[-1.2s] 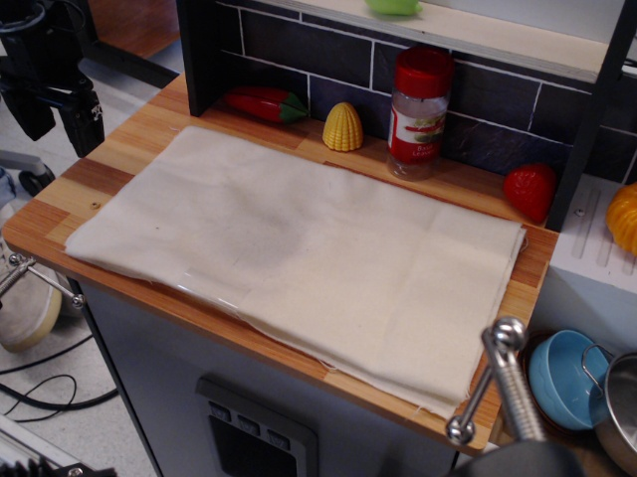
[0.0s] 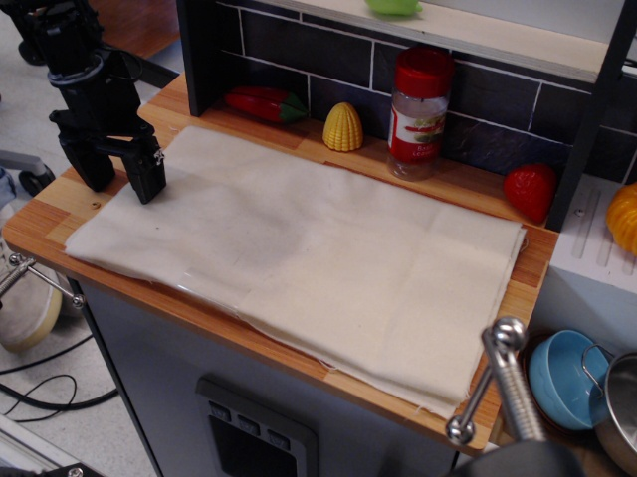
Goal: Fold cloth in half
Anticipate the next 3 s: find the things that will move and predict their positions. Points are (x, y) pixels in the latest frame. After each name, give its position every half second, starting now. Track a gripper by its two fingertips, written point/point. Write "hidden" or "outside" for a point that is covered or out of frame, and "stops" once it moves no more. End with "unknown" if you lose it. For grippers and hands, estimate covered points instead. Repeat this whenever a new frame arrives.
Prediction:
cream white cloth: (307, 258) (307, 258) (317, 261) (331, 261) (349, 266) (387, 281) (421, 291)
black robot gripper: (99, 188)/(148, 200) (112, 187)/(146, 198) (136, 186)/(153, 195) (179, 152)/(198, 160) (259, 133)/(280, 141) (389, 184)/(412, 189) (492, 245)/(515, 247)

